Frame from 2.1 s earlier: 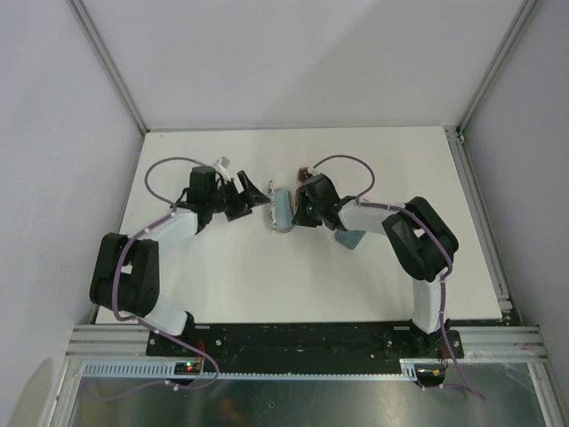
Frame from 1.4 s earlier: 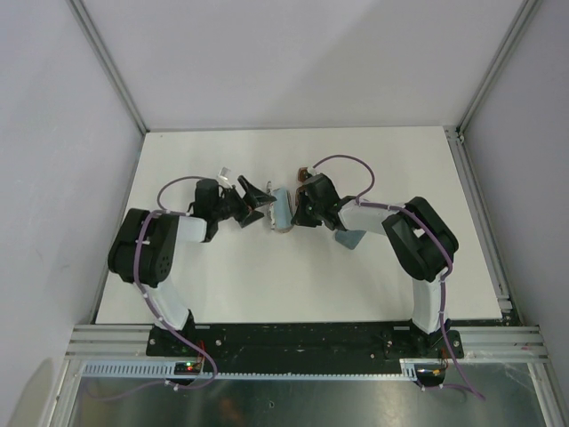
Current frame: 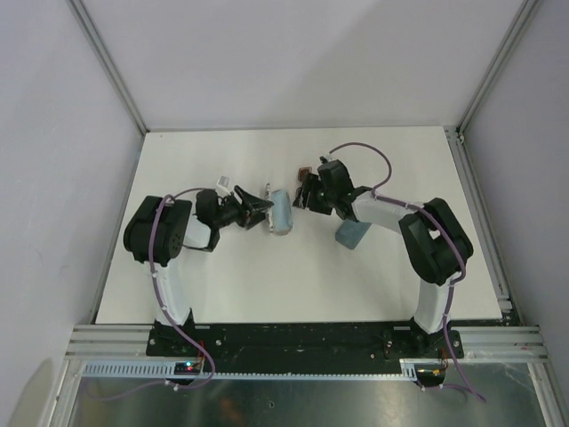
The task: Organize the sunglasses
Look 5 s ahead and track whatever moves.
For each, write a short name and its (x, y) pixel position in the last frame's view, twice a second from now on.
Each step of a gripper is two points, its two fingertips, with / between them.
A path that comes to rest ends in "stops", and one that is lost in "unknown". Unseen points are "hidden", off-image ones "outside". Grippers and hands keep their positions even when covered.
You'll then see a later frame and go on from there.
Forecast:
patterned glasses case with blue lining: (279, 212) (277, 217) (276, 219) (276, 222) (274, 230) (271, 239) stops
brown sunglasses: (303, 186) (303, 186) (304, 185) (309, 186) (312, 198) (304, 216) (303, 227) (302, 233) (295, 234) (280, 235) (272, 238)
robot's left gripper: (268, 213)/(272, 203) (265, 219)/(270, 210) (264, 221)/(270, 212) (264, 222)/(271, 214) (262, 231)/(269, 223) (260, 239)/(268, 232) stops
robot's right gripper: (295, 204)/(310, 207) (300, 180)/(314, 183) (305, 181)/(313, 182) (308, 183)/(310, 183) (304, 194)/(305, 193) (299, 216)/(299, 215) (298, 227)/(298, 226) (297, 232)/(297, 231) (294, 226)/(296, 226) (276, 227)/(277, 228) (271, 230)/(271, 231)

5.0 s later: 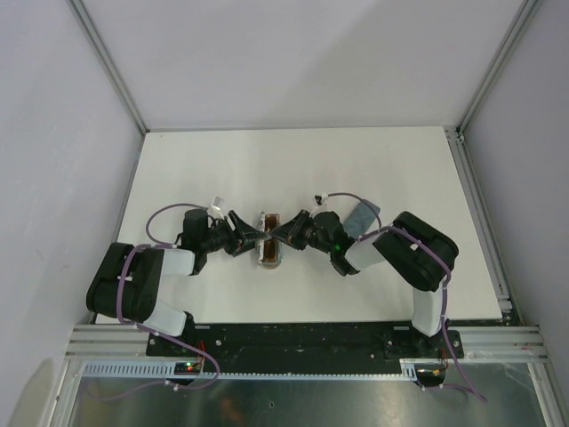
patterned glasses case with blue lining: (269, 243) (269, 243) (269, 243) (269, 243) (269, 243) (269, 241) (268, 234) (269, 233) (270, 237) (270, 235) (289, 205)
robot's left gripper: (258, 243)/(265, 235) (258, 243)/(265, 235) (258, 243)/(265, 235) (258, 243)/(265, 235) (258, 243)/(265, 235) (256, 242)/(265, 235) (260, 233)/(274, 229) (258, 233)/(275, 231) (249, 228)/(276, 229) (262, 230)/(279, 233) (279, 203)/(299, 206)
robot's right gripper: (271, 232)/(271, 232) (272, 238)/(272, 238) (271, 237)/(272, 238) (272, 235)/(277, 239) (277, 231)/(283, 235) (289, 240)/(289, 240) (303, 237)/(303, 237) (311, 239)/(311, 239) (311, 237)/(311, 237) (314, 233)/(314, 233) (338, 218)/(341, 219)

